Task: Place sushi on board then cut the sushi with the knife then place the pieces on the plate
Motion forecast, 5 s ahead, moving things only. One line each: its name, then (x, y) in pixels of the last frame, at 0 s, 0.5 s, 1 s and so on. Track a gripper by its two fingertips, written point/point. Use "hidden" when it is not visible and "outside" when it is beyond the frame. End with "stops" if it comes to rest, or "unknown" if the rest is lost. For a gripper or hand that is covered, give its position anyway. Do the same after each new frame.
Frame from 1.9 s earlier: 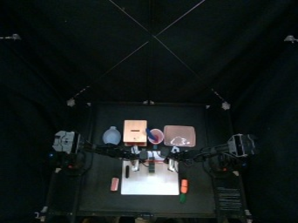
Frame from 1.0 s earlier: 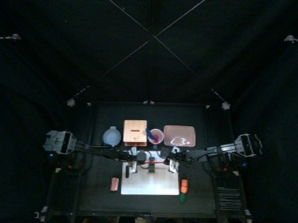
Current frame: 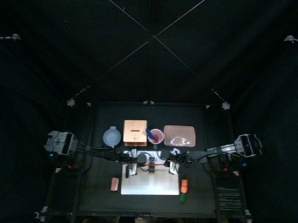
red knife: (154, 165) (154, 165) (154, 168) (153, 169) (153, 170) (153, 172) (153, 172) (153, 173) (153, 174) (152, 176) (152, 176)
robot's left gripper: (144, 164)/(143, 167) (143, 165)/(143, 168) (143, 166)/(143, 169) (143, 168)/(142, 171) (142, 167)/(142, 170) (142, 170)/(142, 173) (142, 171)/(142, 174) (142, 171)/(142, 174) (142, 172)/(142, 175) (142, 175)/(141, 178) (141, 172)/(140, 179)
robot's right gripper: (169, 163)/(169, 162) (169, 163)/(170, 163) (170, 167)/(170, 166) (169, 168)/(170, 168) (167, 167)/(168, 167) (168, 171)/(168, 170) (168, 171)/(168, 171) (169, 172)/(169, 171) (170, 175)/(170, 175) stops

